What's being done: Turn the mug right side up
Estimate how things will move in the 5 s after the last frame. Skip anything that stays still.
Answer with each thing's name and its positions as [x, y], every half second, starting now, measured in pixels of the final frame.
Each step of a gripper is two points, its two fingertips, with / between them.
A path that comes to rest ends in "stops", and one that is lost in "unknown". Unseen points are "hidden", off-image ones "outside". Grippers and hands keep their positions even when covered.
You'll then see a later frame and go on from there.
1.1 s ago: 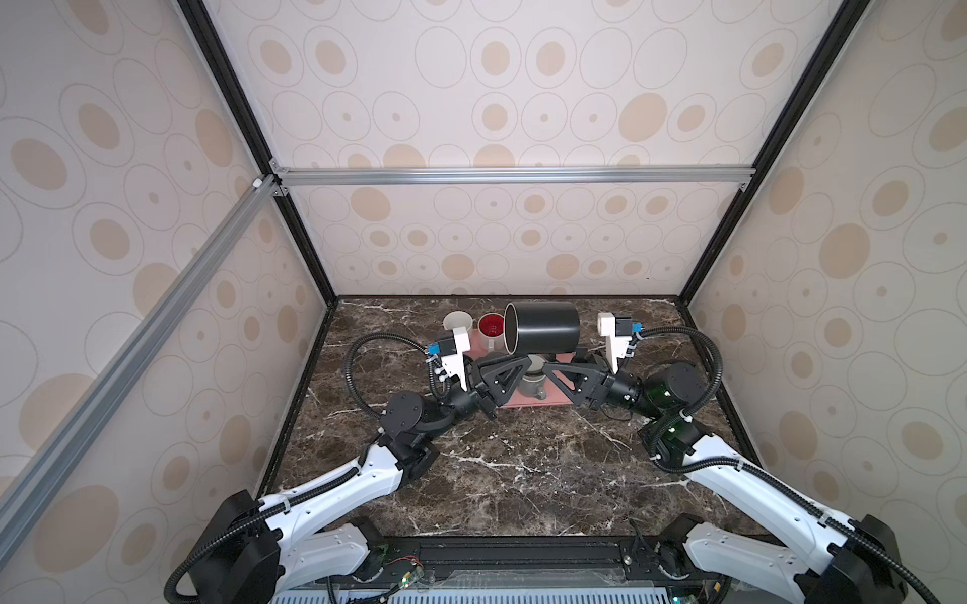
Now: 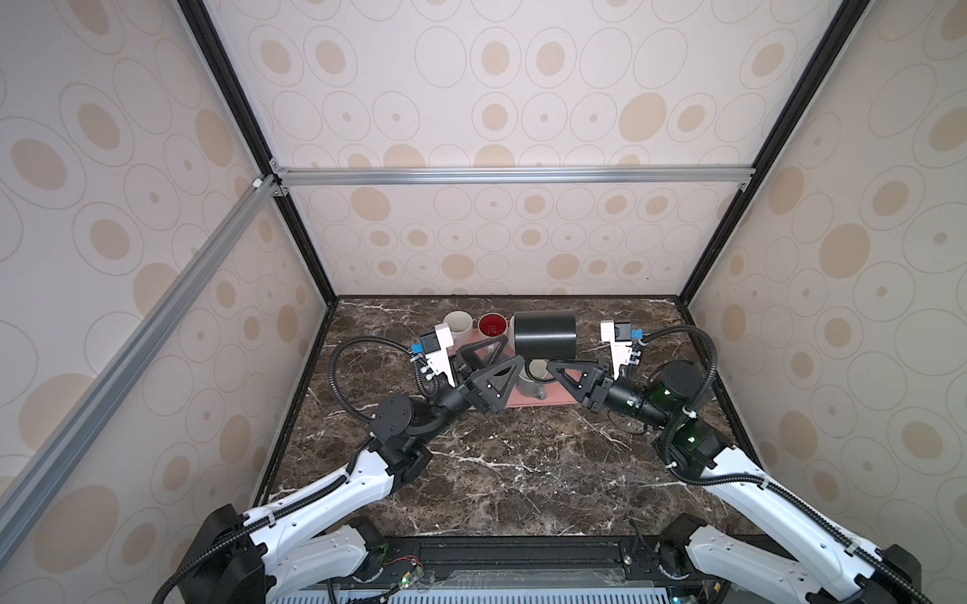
black mug: [544, 337] [562, 377] [573, 383] [565, 375] stops
left gripper: [506, 335]/[523, 358] [473, 349]/[500, 370] [460, 360]/[491, 375] [455, 363]/[486, 376] [455, 364]/[485, 376] [461, 357]/[481, 371] [459, 345]/[467, 363] [403, 355]/[425, 363] [355, 389]/[396, 381] stops
right gripper: [547, 367]/[550, 362] [567, 401]/[572, 397] [577, 408]/[583, 406] [568, 400]/[574, 399] [565, 400]/[574, 399] [567, 396]/[576, 387] [578, 390]/[583, 371] [595, 390]/[602, 371] [603, 392]/[611, 374] [614, 394]/[621, 377] [625, 397]/[631, 380]

